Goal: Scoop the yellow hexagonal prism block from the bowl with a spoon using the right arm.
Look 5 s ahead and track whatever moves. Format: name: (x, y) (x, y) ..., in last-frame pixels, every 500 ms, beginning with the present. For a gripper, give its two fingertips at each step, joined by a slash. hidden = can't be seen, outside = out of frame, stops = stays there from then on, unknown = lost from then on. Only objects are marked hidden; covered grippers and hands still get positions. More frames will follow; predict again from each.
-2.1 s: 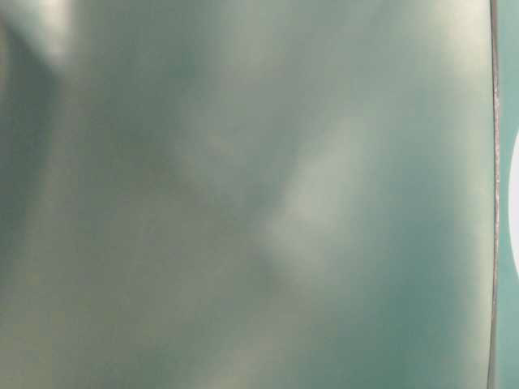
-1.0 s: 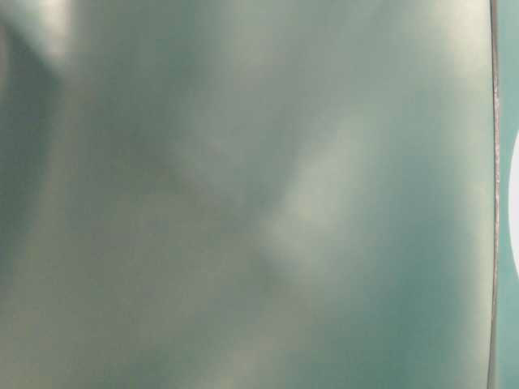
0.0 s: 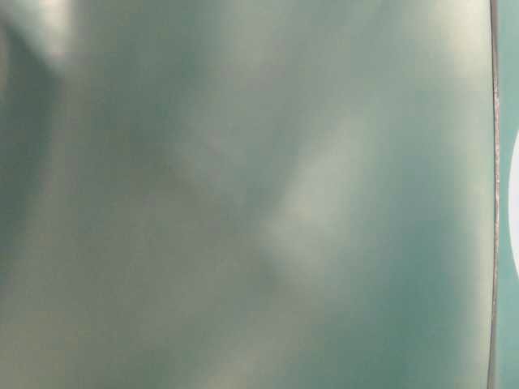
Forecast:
red plastic spoon: hidden hidden hidden (503, 63) (495, 66) (495, 83) (489, 81) (496, 82) hidden (512, 173) (502, 136)
robot's right gripper: outside outside outside outside (461, 37)/(460, 46) (485, 81)/(476, 87) outside/(511, 96) outside outside (500, 206)/(490, 195) (470, 161)/(468, 151)

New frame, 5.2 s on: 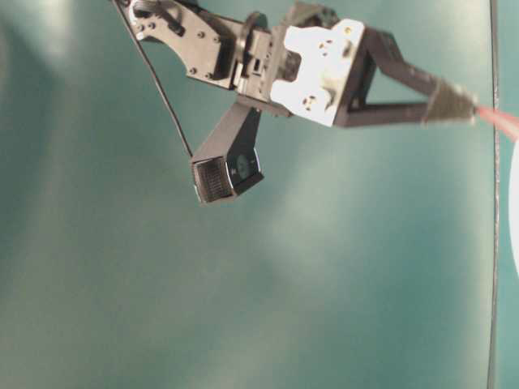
red plastic spoon: (497, 119) (503, 105) (510, 107) hidden hidden (483, 211) (482, 150) (513, 89) hidden hidden hidden
robot's right gripper: (477, 108)/(475, 101) (474, 109)/(467, 102) (504, 109)/(492, 103) outside (517, 202)/(506, 187) (464, 219)/(458, 202) (449, 148)/(444, 139) (512, 103)/(499, 98) outside outside outside/(510, 201)

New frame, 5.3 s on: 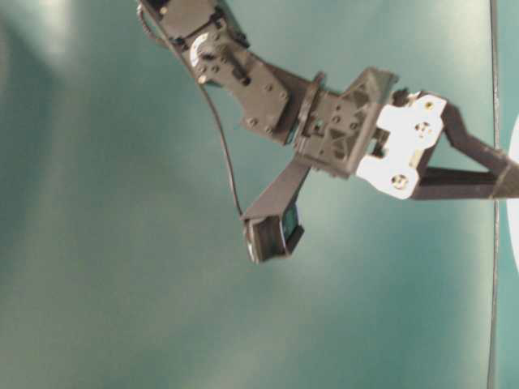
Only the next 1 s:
robot's right gripper: outside (468, 193)/(463, 180) (388, 145)/(393, 140)

